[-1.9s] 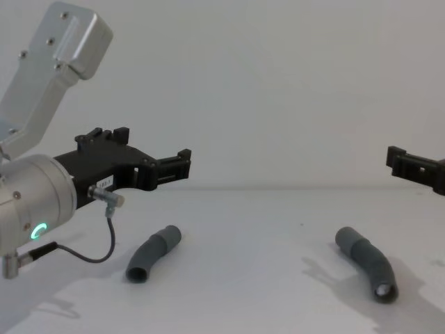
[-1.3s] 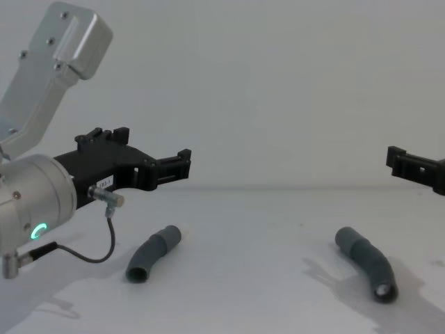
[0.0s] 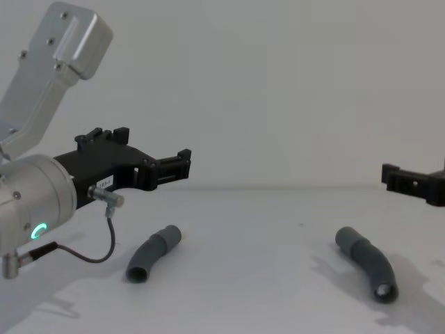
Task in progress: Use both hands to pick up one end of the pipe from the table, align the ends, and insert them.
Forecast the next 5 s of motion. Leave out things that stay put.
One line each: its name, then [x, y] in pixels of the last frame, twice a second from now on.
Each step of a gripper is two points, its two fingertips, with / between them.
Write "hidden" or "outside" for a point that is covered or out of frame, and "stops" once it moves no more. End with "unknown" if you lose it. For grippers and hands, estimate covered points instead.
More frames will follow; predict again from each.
gray corrugated pipe with open socket: [370, 260] [370, 260] [370, 260] [371, 260] [371, 260] [371, 260] [375, 252] [378, 218] [372, 193] [364, 205] [356, 217]
robot's right gripper: [386, 170]/outside [368, 213]/[423, 203] [349, 242]/[402, 232] [349, 257]/[401, 246] [352, 262]/[392, 252] [365, 262]/[381, 258] [369, 256]/[381, 252] [364, 210]/[375, 205] [355, 182]/[364, 173] [349, 185]/[354, 174] [348, 212]/[348, 196]

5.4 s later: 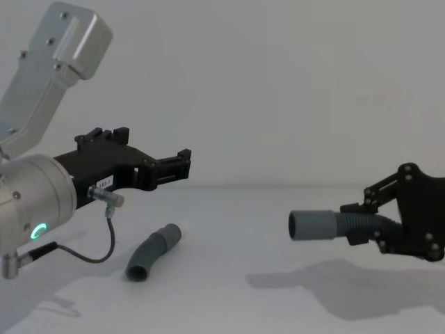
gray corrugated pipe with open socket: [349, 227] [347, 222] [344, 218] [341, 208] [339, 201] stops
robot's left gripper: [128, 133]/[186, 156] [128, 133]/[186, 156] [128, 133]/[186, 156] [128, 133]/[186, 156] [128, 131]/[186, 154] [114, 71]/[176, 90] [101, 62]/[164, 73] [105, 97]/[166, 104] [114, 131]/[171, 141] [122, 161]/[177, 173] [132, 179]/[186, 190]
robot's right gripper: [346, 234]/[342, 217] [341, 240]/[336, 223] [339, 227]/[335, 209] [337, 215]/[333, 198] [333, 208]/[331, 192] stops

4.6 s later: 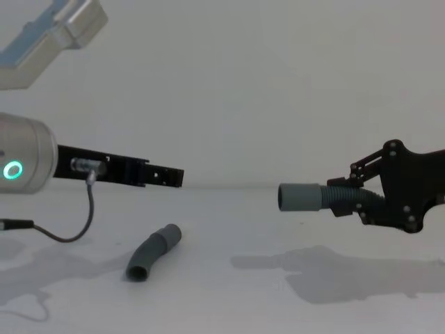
robot's left gripper: [125, 166]/[179, 178] [133, 182]/[187, 193] [142, 191]/[196, 200] [144, 202]/[195, 214] [144, 210]/[194, 223] [151, 220]/[201, 235] [148, 221]/[197, 239] [141, 227]/[190, 245] [137, 231]/[185, 250] [140, 235]/[185, 253] [157, 245]/[182, 255]

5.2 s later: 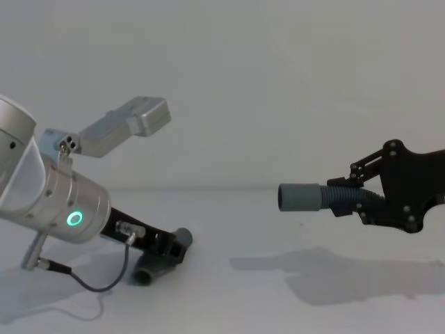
gray corrugated pipe with white connector: [164, 253] [165, 251] [186, 226] [203, 200] [216, 176] [208, 178] [199, 180] [191, 182] [190, 189] [190, 196] [189, 202]
robot's left gripper: [161, 248]/[180, 255] [165, 247]/[181, 253] [187, 223]/[201, 230] [213, 195]/[226, 202] [223, 174]/[233, 181] [211, 157]/[215, 164] [204, 161]/[206, 168] [204, 182]/[204, 189] [204, 191]/[204, 199] [202, 199]/[202, 207] [202, 202]/[202, 211]

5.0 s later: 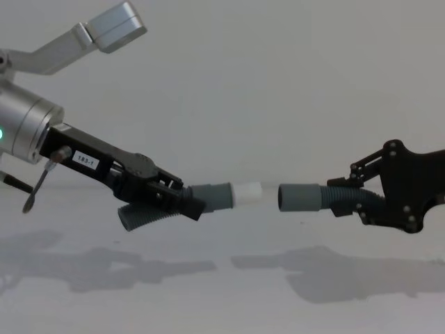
gray corrugated pipe with white connector: [189, 202] [193, 201] [197, 200] [200, 201] [207, 202] [211, 204] [207, 205] [205, 206] [208, 208] [210, 209] [212, 212]
robot's left gripper: [202, 202]/[202, 211] [207, 201]/[207, 209] [210, 201]/[210, 208] [212, 201]/[213, 208] [220, 202]/[220, 210] [223, 204]/[224, 212] [219, 205]/[220, 213] [217, 206]/[218, 214] [219, 208]/[221, 216] [221, 210]/[222, 218] [223, 213]/[225, 221]

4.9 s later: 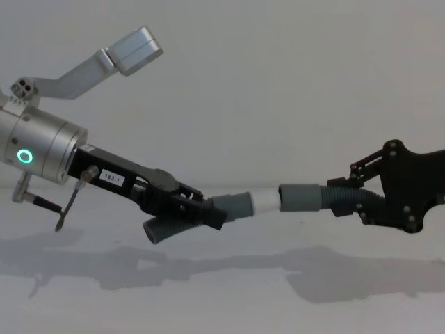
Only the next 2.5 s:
gray corrugated pipe with white connector: [211, 212] [215, 212] [218, 211] [221, 209] [225, 207] [231, 209]
robot's left gripper: [223, 212]/[224, 220] [226, 214]/[227, 222] [229, 215]/[230, 223] [233, 212]/[234, 219] [236, 209]/[236, 216] [243, 209]/[243, 217]

